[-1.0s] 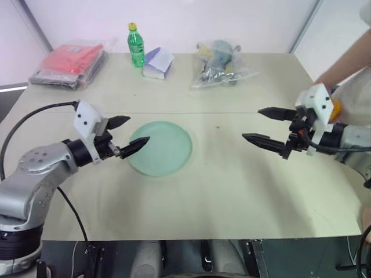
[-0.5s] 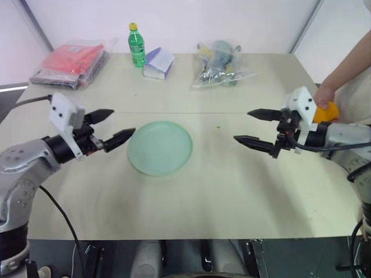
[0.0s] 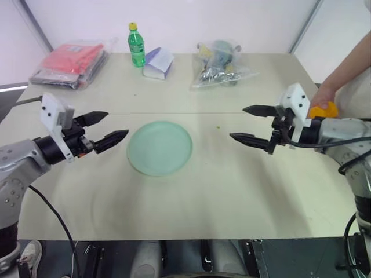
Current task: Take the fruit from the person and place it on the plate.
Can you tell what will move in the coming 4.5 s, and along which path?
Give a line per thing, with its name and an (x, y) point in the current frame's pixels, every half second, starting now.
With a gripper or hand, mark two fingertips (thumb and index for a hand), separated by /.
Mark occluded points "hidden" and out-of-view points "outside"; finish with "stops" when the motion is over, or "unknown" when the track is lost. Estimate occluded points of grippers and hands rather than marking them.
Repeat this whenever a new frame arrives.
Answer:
yellow-orange toy fruit: (323, 112) (274, 97) (153, 96) (152, 92) (147, 87) (152, 91) (155, 96) (154, 120) (158, 131) (162, 142)
left gripper: (109, 113)/(129, 130) (114, 118)/(133, 137) (116, 114)/(137, 133) (126, 87)/(150, 115) (140, 74)/(162, 104) (150, 75)/(167, 101) (153, 85)/(165, 104) (151, 108)/(166, 123) (153, 107)/(170, 125) (155, 107)/(173, 126)
right gripper: (242, 109)/(229, 134) (243, 111)/(230, 136) (243, 111)/(230, 136) (239, 112)/(227, 136) (239, 111)/(226, 135) (240, 109)/(226, 134) (241, 111)/(227, 135) (244, 117)/(231, 142) (241, 120)/(228, 145) (239, 122)/(225, 147)
person's hand: (325, 108)/(310, 108) (278, 96)/(258, 92) (165, 104)/(139, 95) (161, 98)/(137, 89) (155, 94)/(133, 78) (160, 96)/(138, 81) (189, 92)/(163, 87) (298, 110)/(279, 100) (302, 111)/(280, 100) (307, 112)/(280, 101)

